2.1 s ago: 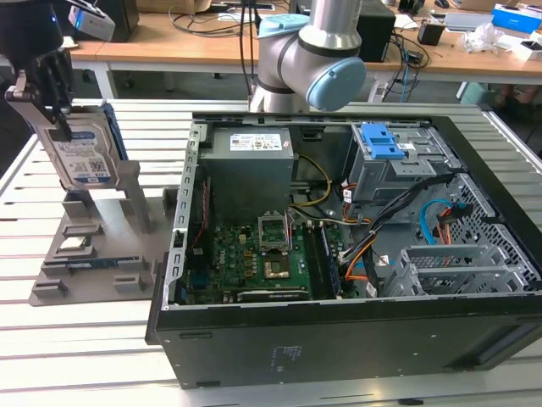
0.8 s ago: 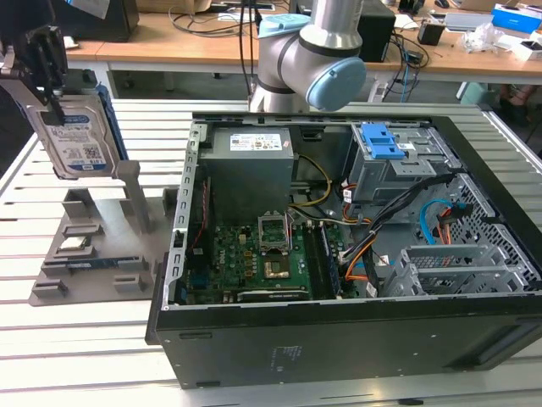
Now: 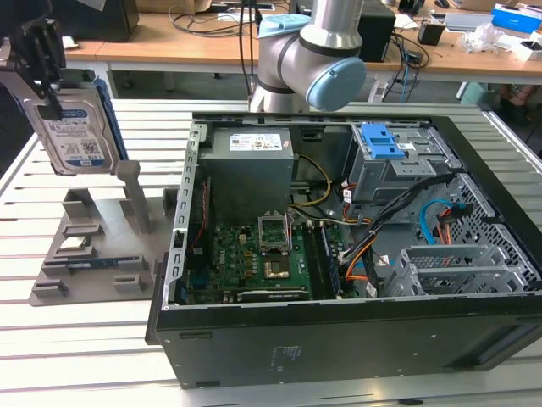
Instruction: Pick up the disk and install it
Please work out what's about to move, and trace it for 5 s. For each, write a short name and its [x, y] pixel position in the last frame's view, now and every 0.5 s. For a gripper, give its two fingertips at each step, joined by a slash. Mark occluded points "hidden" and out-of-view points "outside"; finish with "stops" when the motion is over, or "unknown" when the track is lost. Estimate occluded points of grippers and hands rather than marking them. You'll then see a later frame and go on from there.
hard disk in blue caddy: [77, 130] [76, 127] [75, 124] [73, 121] [72, 118] [70, 113] [68, 108] [66, 104] [65, 101] [64, 98] [63, 94]
black robot gripper: [52, 120]/[57, 110] [50, 117]/[55, 107] [49, 114]/[54, 105] [48, 111]/[53, 102] [47, 108]/[52, 99] [44, 102]/[49, 94] [42, 96]/[47, 88] [40, 92]/[45, 84] [38, 88]/[43, 80] [36, 85]/[42, 77] [35, 81]/[41, 73]

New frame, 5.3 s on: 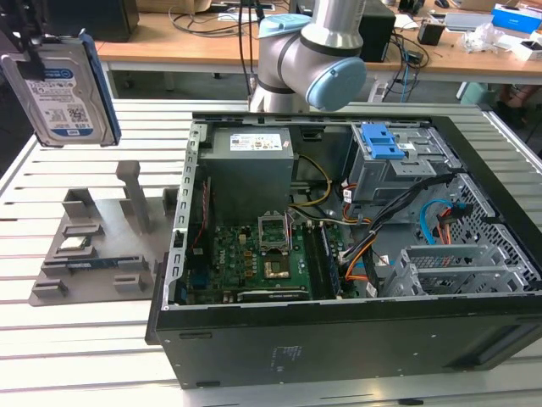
hard disk in blue caddy: [62, 92] [60, 88] [58, 82] [55, 75] [52, 68] [48, 58] [42, 47] [42, 44] [44, 43] [47, 43] [54, 43]
black robot gripper: [34, 79]/[40, 71] [32, 75]/[38, 67] [29, 68]/[35, 60] [25, 60]/[31, 53] [22, 53]/[28, 45] [17, 42]/[23, 34] [10, 28]/[17, 21] [9, 25]/[16, 18] [11, 24]/[18, 17] [15, 24]/[22, 17] [23, 24]/[29, 17]

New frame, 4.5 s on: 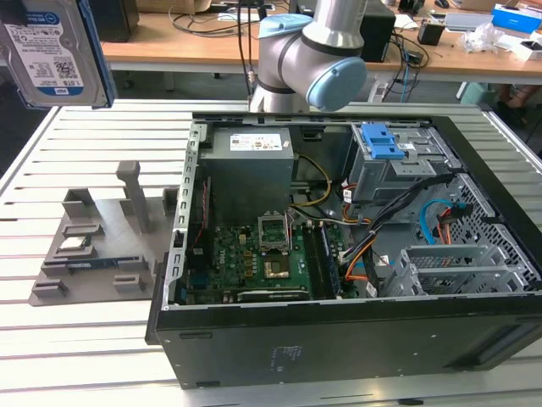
hard disk in blue caddy: [47, 43] [54, 43] [59, 44] [64, 44] [70, 44] [78, 45] [86, 45] [95, 45] [104, 45] [113, 45] [123, 46]
black robot gripper: [15, 24]/[22, 17] [23, 24]/[29, 17] [29, 25]/[35, 18] [34, 25]/[40, 18] [41, 25]/[47, 18] [49, 25]/[55, 18] [58, 25]/[64, 19] [68, 25]/[73, 19] [78, 26]/[83, 19] [88, 26]/[93, 19] [99, 27]/[103, 20]

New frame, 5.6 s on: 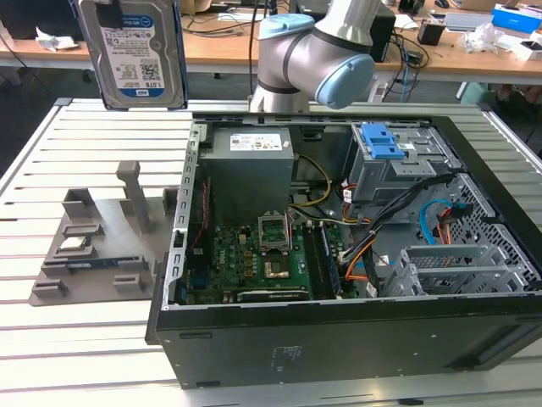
hard disk in blue caddy: [134, 46] [146, 46] [159, 47] [173, 47] [190, 47] [204, 47] [217, 47] [227, 48] [238, 48] [249, 48] [260, 48]
black robot gripper: [111, 27]/[115, 20] [125, 28]/[128, 21] [139, 28]/[142, 21] [154, 28]/[158, 21] [173, 29]/[176, 22] [189, 29]/[191, 22] [202, 30]/[203, 23] [213, 30]/[214, 23] [224, 30]/[226, 23] [237, 30]/[238, 23] [249, 31]/[249, 24]

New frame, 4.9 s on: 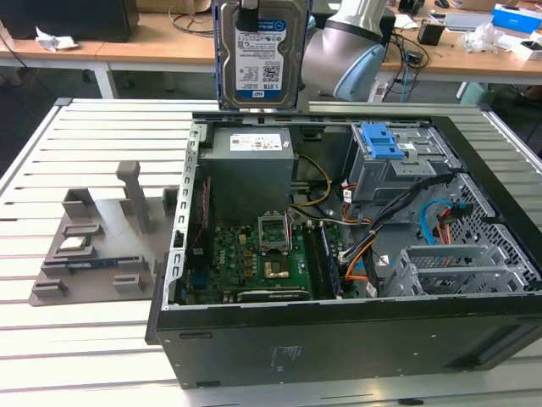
hard disk in blue caddy: [258, 48] [268, 49] [280, 49] [293, 50] [306, 50] [315, 50] [324, 50] [335, 51] [348, 51] [361, 51] [374, 51]
black robot gripper: [246, 31]/[247, 24] [257, 31]/[257, 24] [269, 32]/[269, 25] [283, 32]/[283, 25] [298, 32]/[297, 25] [308, 33]/[308, 26] [319, 33]/[318, 27] [331, 34]/[329, 27] [344, 34]/[342, 27] [359, 35]/[357, 28] [373, 35]/[371, 28]

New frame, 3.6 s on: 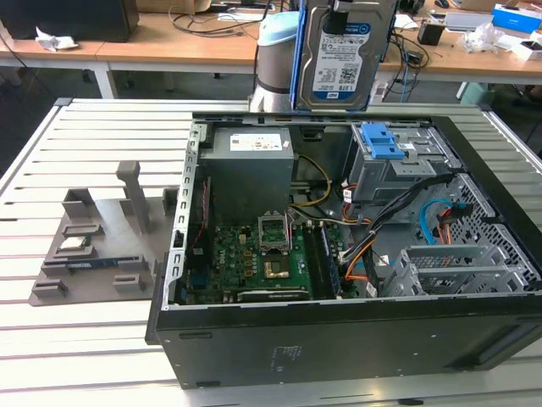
hard disk in blue caddy: [337, 51] [350, 51] [363, 51] [376, 52] [390, 52] [391, 53] [392, 54] [393, 56] [394, 57] stops
black robot gripper: [333, 34]/[331, 27] [347, 34]/[345, 28] [362, 35]/[359, 28] [376, 35]/[374, 28] [390, 36]/[388, 29] [392, 36]/[389, 30] [393, 37]/[390, 31] [394, 38]/[391, 32] stops

